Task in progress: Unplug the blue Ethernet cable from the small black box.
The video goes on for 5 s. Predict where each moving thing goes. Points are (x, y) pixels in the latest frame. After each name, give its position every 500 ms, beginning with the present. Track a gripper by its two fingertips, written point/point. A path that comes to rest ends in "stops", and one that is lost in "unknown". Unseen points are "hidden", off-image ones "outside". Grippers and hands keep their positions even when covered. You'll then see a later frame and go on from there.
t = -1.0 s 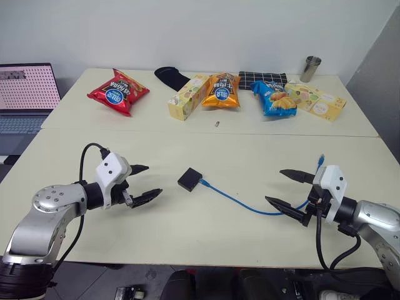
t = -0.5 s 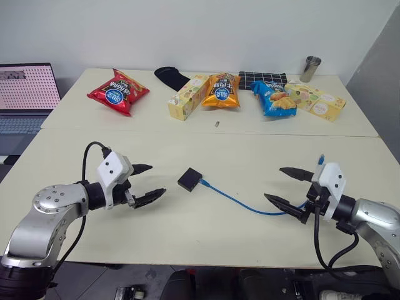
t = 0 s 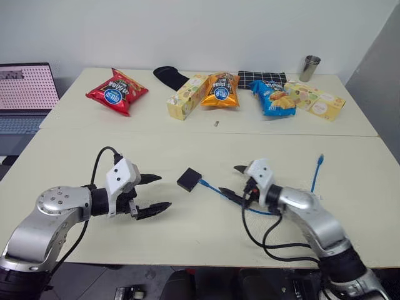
small black box: (189, 179) (188, 179) (191, 178) (190, 173) (188, 172) (190, 173) (198, 181) (202, 182) (202, 184) (202, 187) (197, 189)
blue Ethernet cable: (267, 193) (266, 193) (267, 192) (271, 184) (273, 180) (274, 179) (280, 184) (283, 186) (284, 186) (285, 187) (294, 188)
left gripper: (162, 178)/(172, 203) (163, 181)/(173, 206) (164, 176)/(174, 199) (178, 170)/(189, 186) (190, 169)/(194, 181) (195, 172)/(196, 177) (202, 181)/(202, 186) (207, 182)/(207, 187) (207, 185)/(207, 189) (207, 187)/(207, 192) (201, 189)/(201, 194)
right gripper: (234, 167)/(218, 187) (209, 173)/(199, 189) (207, 179)/(204, 182) (208, 166)/(207, 170) (205, 163)/(206, 168) (208, 161)/(209, 166) (222, 165)/(221, 182) (217, 172)/(214, 186) (216, 175)/(214, 184) (216, 179)/(215, 184) (229, 177)/(228, 181)

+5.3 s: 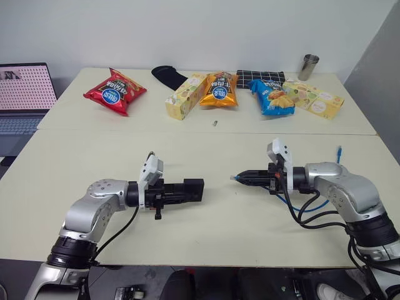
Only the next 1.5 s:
small black box: (194, 190) (188, 169) (178, 152) (169, 146)
blue Ethernet cable: (299, 188) (310, 183) stops
left gripper: (198, 191)/(198, 195) (191, 169)/(192, 173) (180, 151)/(183, 154) (162, 150)/(173, 157)
right gripper: (237, 176)/(236, 180) (246, 151)/(239, 163) (239, 145)/(230, 163) (235, 147)/(226, 166)

